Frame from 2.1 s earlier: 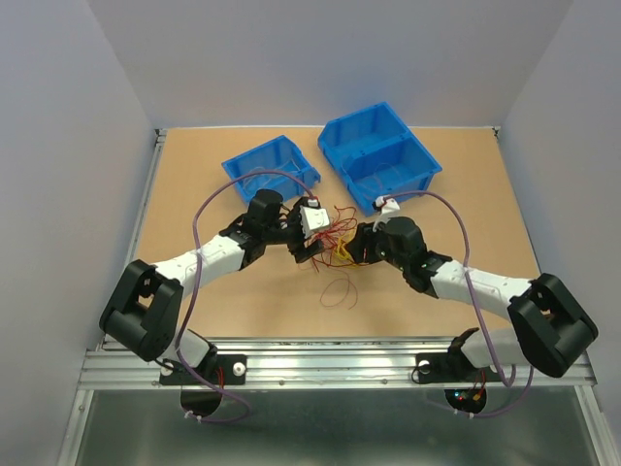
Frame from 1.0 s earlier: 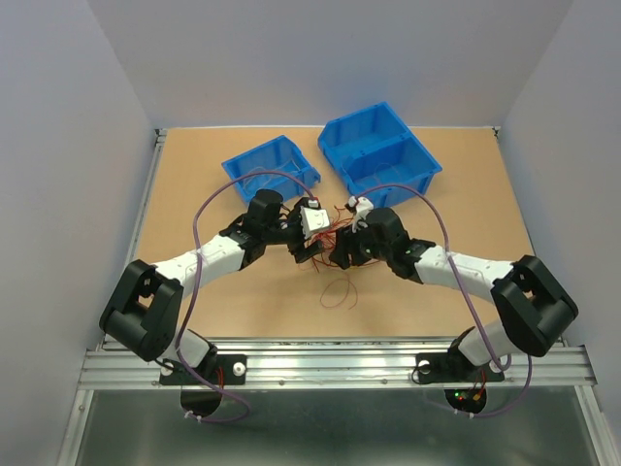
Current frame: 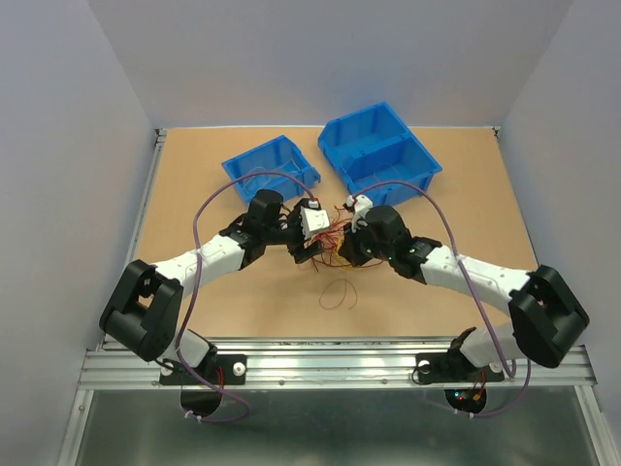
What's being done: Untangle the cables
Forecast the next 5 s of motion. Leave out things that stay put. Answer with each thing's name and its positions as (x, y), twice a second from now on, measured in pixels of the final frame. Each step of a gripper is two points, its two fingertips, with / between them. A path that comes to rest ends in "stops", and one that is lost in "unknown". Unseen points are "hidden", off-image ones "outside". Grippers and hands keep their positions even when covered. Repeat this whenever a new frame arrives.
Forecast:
thin pink cable: (337, 269) (332, 233) (342, 186) (366, 133) (371, 111) (376, 97) (399, 103) (451, 121) (415, 192) (395, 224) (356, 214)
red cable: (336, 241) (339, 248) (348, 265) (361, 236) (364, 232) (362, 247) (352, 255) (342, 251) (338, 249) (335, 247) (318, 223)
yellow cable: (343, 251) (335, 245) (317, 266) (333, 239) (338, 239) (339, 257) (344, 259) (338, 256) (334, 256) (331, 254) (312, 224)
robot's left gripper: (317, 224)/(324, 251) (294, 196)/(308, 221) (294, 199)/(307, 223) (295, 202)/(308, 226) (303, 193)/(316, 217) (363, 197)/(369, 226) (354, 220)/(358, 229) (335, 206)/(343, 218) (325, 202)/(325, 202) (327, 202)/(327, 202) (351, 193)/(351, 193)
robot's right gripper: (337, 253)/(337, 253) (336, 202)/(336, 202) (352, 94)/(352, 94) (383, 18)/(383, 18) (386, 19)/(386, 19) (399, 14)/(399, 14) (442, 5)/(442, 5) (522, 18)/(522, 18) (453, 152)/(453, 152) (423, 205)/(423, 205) (361, 227)/(361, 227)

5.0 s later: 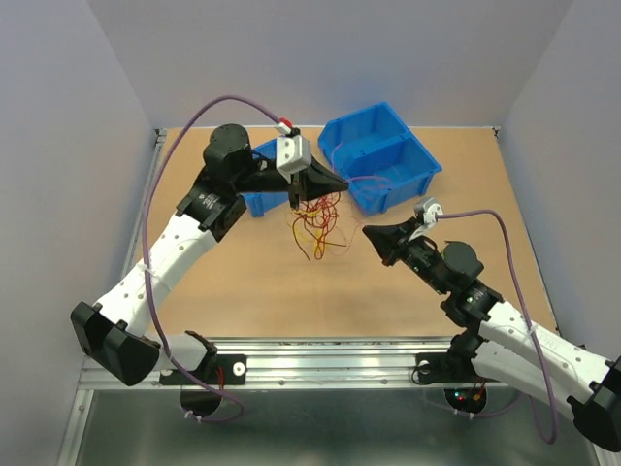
thin pink cable: (356, 212) (355, 251) (350, 259) (350, 261) (353, 265) (358, 261) (358, 268) (369, 256) (411, 250) (435, 245) (449, 210)
red cable: (316, 219) (348, 275) (341, 267) (340, 266) (340, 266) (343, 261) (348, 264) (362, 247) (400, 249) (416, 247) (411, 213)
yellow cable: (310, 221) (327, 264) (324, 261) (323, 260) (323, 260) (327, 260) (331, 260) (328, 258) (331, 257) (330, 249) (312, 235)
robot's left gripper: (349, 186)/(349, 186) (353, 228)/(353, 228) (354, 226)/(354, 226) (355, 227)/(355, 227) (355, 229)/(355, 229) (347, 209)/(349, 235) (340, 220)/(341, 248) (353, 242)/(353, 247) (362, 235)/(362, 237) (343, 234)/(344, 235) (287, 188)/(288, 189)
robot's right gripper: (363, 227)/(363, 227) (350, 231)/(350, 231) (343, 235)/(343, 235) (341, 235)/(342, 234) (337, 239)/(342, 233) (339, 236)/(339, 236) (349, 229)/(349, 229) (357, 227)/(357, 227) (398, 208)/(398, 208) (465, 158)/(465, 158) (483, 164)/(483, 164)

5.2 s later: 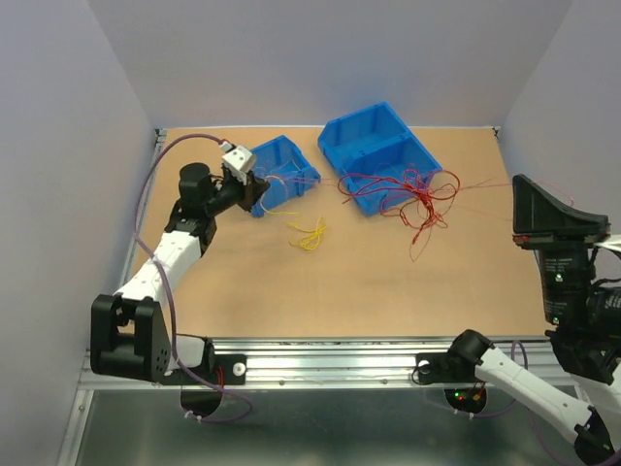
thin pink cable: (454, 193) (494, 264) (447, 254) (398, 254) (389, 242) (383, 236) (381, 234) (383, 235) (378, 229) (370, 220) (362, 217)
red cable: (408, 197) (363, 301) (340, 289) stops
yellow cable: (304, 229) (257, 227) (265, 230) (268, 232) (265, 246) (263, 243) stops
robot's left gripper: (267, 183)/(268, 184) (217, 181)/(218, 181) (252, 203)/(253, 205) (284, 214)/(293, 243) (334, 209)/(341, 240) (368, 199)/(370, 227) (391, 225)/(390, 251) (397, 239)/(397, 241) (390, 236)/(390, 236) (363, 196)/(363, 196) (355, 190)/(355, 190)
robot's right gripper: (516, 170)/(516, 170) (580, 191)/(580, 191) (489, 160)/(489, 160) (405, 170)/(405, 170) (384, 155)/(384, 155) (367, 157)/(367, 157) (360, 155)/(360, 155) (357, 153)/(357, 153) (413, 171)/(413, 171) (398, 207)/(398, 207) (351, 233)/(359, 229)

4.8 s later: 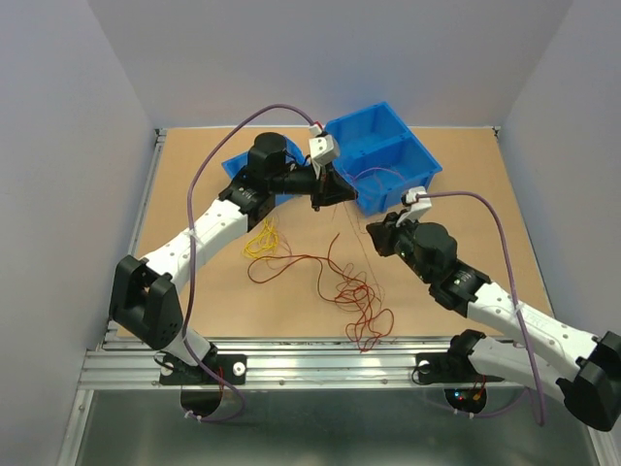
thin pink cable: (366, 218) (358, 216) (355, 216) (354, 215) (348, 206) (352, 202) (356, 195) (358, 176) (363, 156) (368, 146) (379, 155)
robot's left gripper: (357, 194)/(357, 194) (352, 187)/(352, 187) (348, 186)/(348, 186) (346, 185)/(346, 185) (332, 171)/(332, 171) (326, 163)/(326, 163) (330, 164)/(330, 164) (330, 157)/(330, 157) (350, 125)/(350, 125) (352, 114)/(352, 114) (376, 135)/(376, 135)
robot's right gripper: (366, 224)/(368, 224) (347, 235)/(359, 229) (353, 232)/(371, 222) (341, 245)/(360, 231) (340, 252)/(351, 245) (344, 247)/(344, 247) (359, 184)/(359, 184) (348, 127)/(348, 127) (381, 98)/(381, 98) (390, 84)/(390, 84) (404, 99)/(404, 99)

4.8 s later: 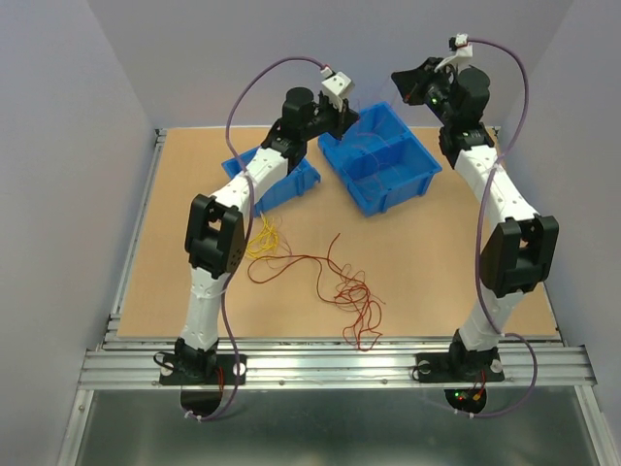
thin pink cable: (370, 145) (390, 167) (388, 173) (383, 174) (373, 173) (370, 176) (372, 180) stops
robot's left gripper: (359, 116)/(359, 116) (380, 169)/(380, 169) (373, 183)/(375, 185) (358, 166)/(370, 178) (335, 150)/(351, 168) (270, 164)/(288, 175) stops
robot's right gripper: (395, 73)/(395, 73) (406, 127)/(406, 127) (403, 151)/(403, 151) (406, 153)/(406, 153) (391, 158)/(408, 161) (361, 156)/(382, 155) (342, 171)/(359, 168) (350, 170)/(352, 169) (353, 171)/(353, 171) (381, 165)/(381, 165) (352, 172)/(365, 171)

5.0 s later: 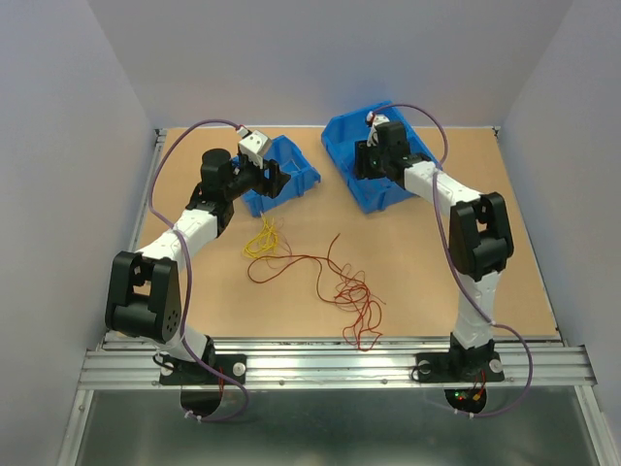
thin pink cable: (376, 179) (376, 179) (377, 178) (379, 178) (380, 178) (381, 178) (381, 181) (380, 184) (383, 194) (388, 204) (388, 204)
large blue two-compartment bin: (380, 156) (380, 156) (380, 156) (380, 156) (380, 156) (380, 156) (380, 157) (380, 157) (382, 165) (385, 174) (385, 174)
robot's left gripper: (272, 163)/(290, 176) (272, 163)/(290, 176) (272, 163)/(290, 176) (275, 175)/(293, 187) (275, 173)/(294, 186) (277, 173)/(295, 186) (278, 173)/(297, 187) (281, 174)/(299, 188) (283, 176)/(301, 190) (283, 174)/(303, 191) (270, 185)/(293, 204)
robot's right gripper: (352, 172)/(365, 171) (343, 174)/(354, 172) (347, 174)/(347, 174) (363, 172)/(363, 172) (390, 176)/(390, 176) (395, 166)/(395, 166) (391, 174)/(391, 174) (388, 171)/(388, 171) (395, 186)/(395, 186) (401, 181)/(419, 185) (382, 188)/(403, 191)

